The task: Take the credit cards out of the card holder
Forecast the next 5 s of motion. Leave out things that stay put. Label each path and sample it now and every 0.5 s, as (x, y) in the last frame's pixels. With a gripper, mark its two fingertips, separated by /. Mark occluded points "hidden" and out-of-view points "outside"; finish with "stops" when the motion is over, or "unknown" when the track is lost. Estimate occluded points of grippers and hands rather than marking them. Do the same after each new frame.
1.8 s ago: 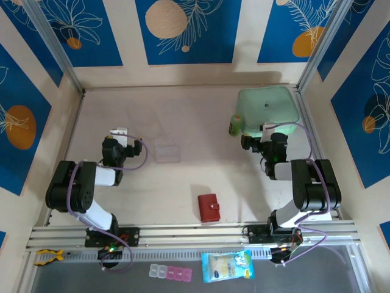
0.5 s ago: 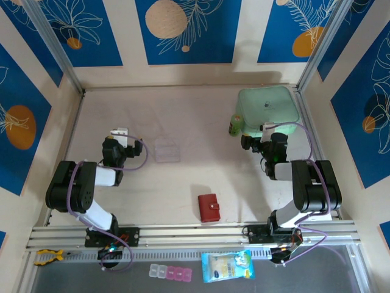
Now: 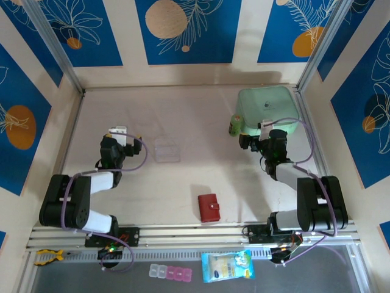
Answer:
clear plastic box: (167, 151) (167, 151) (167, 151) (167, 151) (167, 151) (167, 151) (169, 148) (184, 140) (192, 139) (196, 141) (196, 143)
robot's left gripper: (115, 135)/(137, 137) (115, 133)/(137, 132) (118, 137)/(139, 136) (115, 144)/(137, 144) (111, 144)/(134, 145) stops
robot's right gripper: (244, 134)/(264, 133) (223, 138)/(241, 133) (196, 142)/(210, 140) (182, 151)/(191, 150) (179, 152)/(186, 151) (178, 151)/(183, 150) (181, 150)/(182, 150) (195, 143)/(196, 143) (207, 140)/(208, 140) stops

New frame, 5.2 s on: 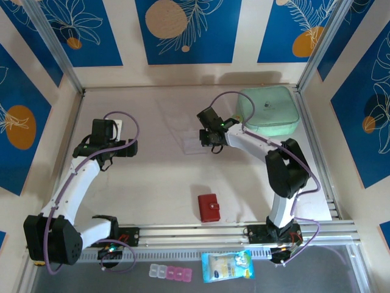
red card holder: (209, 208) (209, 208) (209, 208) (211, 208) (203, 198) (196, 177) stops
robot's left gripper: (109, 145)/(132, 146) (109, 145)/(132, 146) (109, 145)/(132, 146) (109, 145)/(132, 146) (114, 146)/(136, 146) (140, 160)/(159, 157) (150, 170)/(166, 165) (171, 171)/(179, 167) (185, 172)/(186, 171) (186, 176)/(187, 176) (186, 177)/(186, 177)
robot's right gripper: (207, 140)/(211, 140) (205, 170)/(217, 169) (203, 203)/(224, 200) (202, 211)/(222, 209) (195, 200)/(212, 199) (189, 179)/(206, 179) (188, 178)/(207, 178) (199, 171)/(213, 172) (200, 174)/(210, 175) (195, 175)/(204, 174) (197, 177)/(204, 176)

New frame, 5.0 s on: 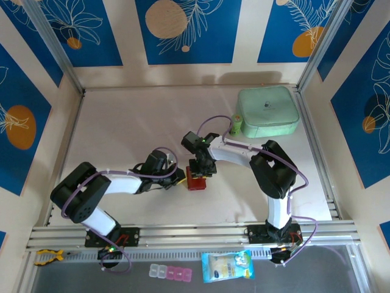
robot's right gripper: (197, 177)/(204, 176) (199, 177)/(202, 176) (200, 176)/(201, 176) (201, 175)/(201, 175) (208, 175)/(209, 175) (202, 177)/(202, 177) (195, 177)/(196, 177) (199, 177)/(200, 177) (203, 177)/(209, 177) (201, 177)/(210, 178) (202, 178)/(206, 178)

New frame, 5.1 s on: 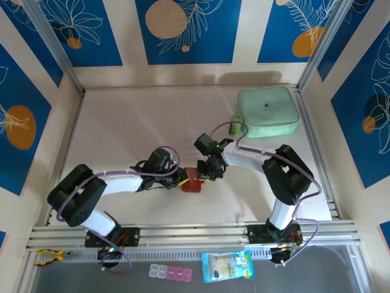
robot's left gripper: (187, 180)/(189, 178) (186, 179)/(188, 177) (184, 178)/(187, 176) (179, 172)/(185, 169) (174, 173)/(180, 170) (173, 173)/(179, 171) (176, 176)/(180, 174) (180, 179)/(182, 178) (179, 183)/(180, 182) stops
robot's right gripper: (202, 178)/(206, 179) (204, 181)/(207, 182) (205, 181)/(206, 181) (209, 176)/(209, 176) (200, 171)/(200, 171) (198, 171)/(199, 170) (202, 173)/(202, 173) (216, 176)/(216, 176) (220, 177)/(221, 177) (219, 180)/(219, 180) (219, 181)/(222, 180)

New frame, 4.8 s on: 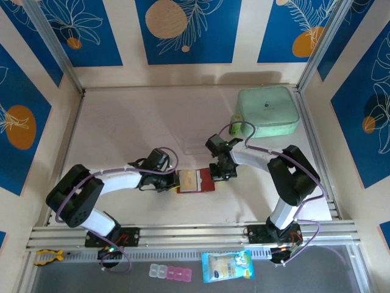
robot's left gripper: (178, 185)/(179, 184) (176, 186)/(177, 185) (175, 186)/(176, 185) (175, 185)/(176, 184) (175, 183)/(176, 183) (177, 179)/(179, 178) (184, 178)/(186, 178) stops
robot's right gripper: (219, 180)/(220, 180) (222, 179)/(227, 179) (210, 170)/(217, 169) (205, 177)/(217, 176) (208, 183)/(219, 181) (208, 182)/(219, 181) (198, 175)/(208, 175) (190, 178)/(196, 178) (193, 181)/(197, 181) stops

